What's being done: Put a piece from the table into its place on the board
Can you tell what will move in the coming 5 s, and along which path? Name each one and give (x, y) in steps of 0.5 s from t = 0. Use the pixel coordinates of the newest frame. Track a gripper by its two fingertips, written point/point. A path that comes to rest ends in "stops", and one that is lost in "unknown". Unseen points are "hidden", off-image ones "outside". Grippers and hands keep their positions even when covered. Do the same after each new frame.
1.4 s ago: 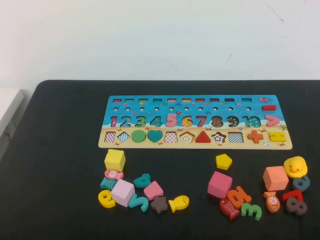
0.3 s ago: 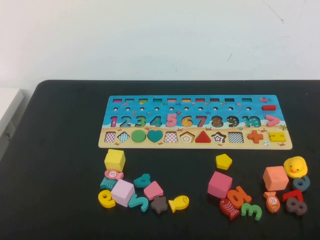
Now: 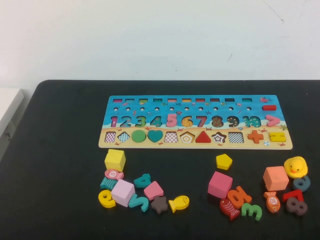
yellow pentagon piece: (223, 161) (223, 161) (223, 161) (223, 161) (223, 161) (223, 161) (223, 161) (223, 161) (224, 162) (223, 155) (220, 159)
robot's right gripper: outside outside outside outside outside (295, 141)/(309, 138) (219, 147)/(234, 141) (216, 154)/(230, 147) (215, 161)/(229, 155) (213, 156)/(228, 150) (208, 147)/(222, 142)

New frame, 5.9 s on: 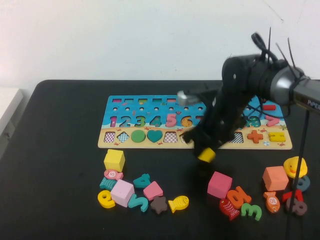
yellow pentagon piece: (206, 155) (192, 143) (186, 129) (188, 127) (188, 133) (188, 138) stops
robot's right gripper: (197, 154)/(211, 149) (179, 136)/(192, 132) (178, 130)/(191, 126) (180, 129)/(188, 120) (182, 142)/(189, 132) (181, 140)/(188, 131) (181, 139)/(190, 130) (181, 137)/(192, 130) (182, 138)/(193, 131) (179, 137)/(194, 130) (189, 125)/(200, 118)

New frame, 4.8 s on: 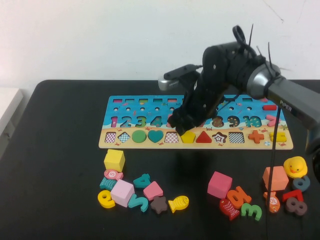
robot's right gripper: (179, 131)/(194, 123) (207, 89)/(207, 89) outside outside outside outside outside outside outside outside outside

